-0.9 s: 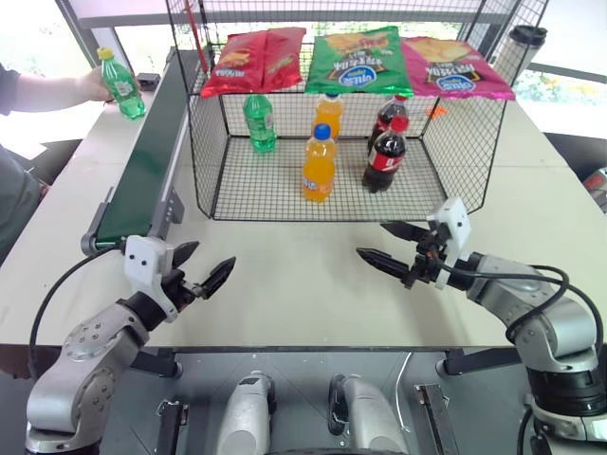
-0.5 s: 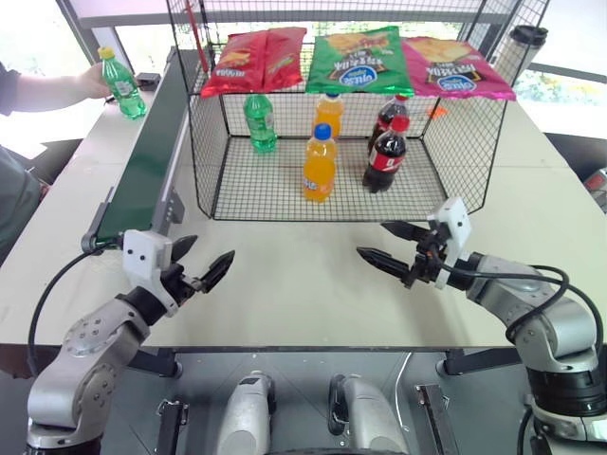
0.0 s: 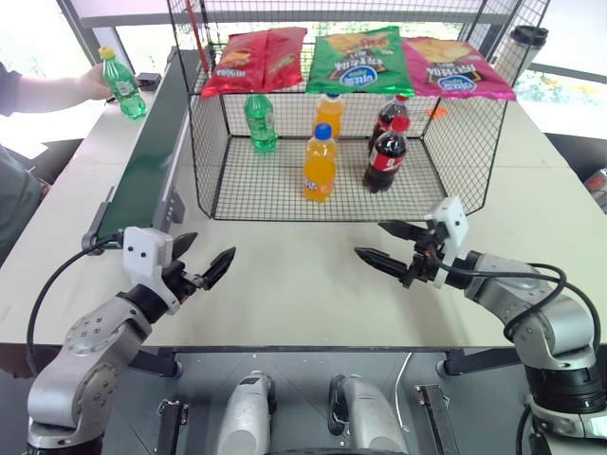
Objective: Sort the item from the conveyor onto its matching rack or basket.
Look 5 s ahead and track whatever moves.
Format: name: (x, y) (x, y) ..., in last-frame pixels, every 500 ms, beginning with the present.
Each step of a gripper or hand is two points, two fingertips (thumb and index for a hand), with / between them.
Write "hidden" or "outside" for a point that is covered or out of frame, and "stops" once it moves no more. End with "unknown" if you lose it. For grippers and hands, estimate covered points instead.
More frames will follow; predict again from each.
green soda bottle with yellow cap: (122, 85) (122, 85) (123, 44) (154, 49) (158, 63) (145, 86) (135, 111) (121, 149) (109, 170) (203, 157) (260, 144)
left gripper: (197, 233)/(235, 247) (195, 230)/(233, 244) (193, 224)/(232, 236) (192, 222)/(231, 234) (161, 208)/(206, 216) (100, 191)/(151, 192) (81, 176)/(133, 175) (88, 173)/(138, 172) (94, 173)/(138, 170) (191, 161)/(230, 163) (246, 153)/(281, 155)
right gripper: (377, 223)/(354, 249) (379, 220)/(355, 246) (377, 220)/(353, 245) (379, 219)/(354, 244) (371, 219)/(348, 246) (351, 222)/(331, 253) (344, 222)/(325, 255) (347, 223)/(327, 254) (349, 222)/(328, 253) (373, 207)/(349, 233) (389, 205)/(362, 229)
human hand: (113, 92)/(128, 78) (113, 92)/(128, 78) (116, 56)/(123, 34) (137, 56)/(141, 35) (107, 64)/(104, 48) outside outside outside outside outside outside

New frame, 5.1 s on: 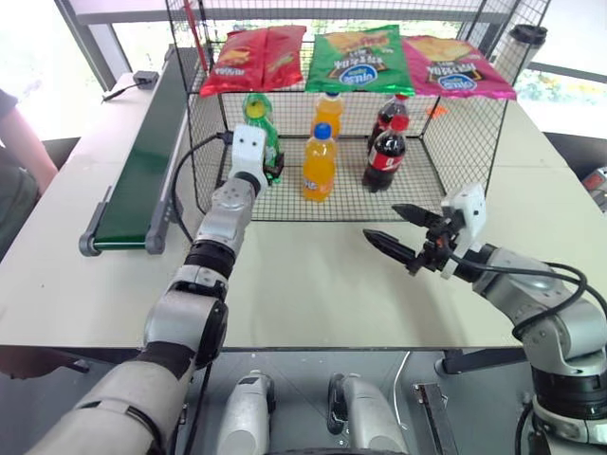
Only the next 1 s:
green soda bottle with yellow cap: (263, 142) (253, 155) (253, 155)
left gripper: (249, 152)/(283, 154) (230, 157)/(276, 161) (226, 152)/(271, 154)

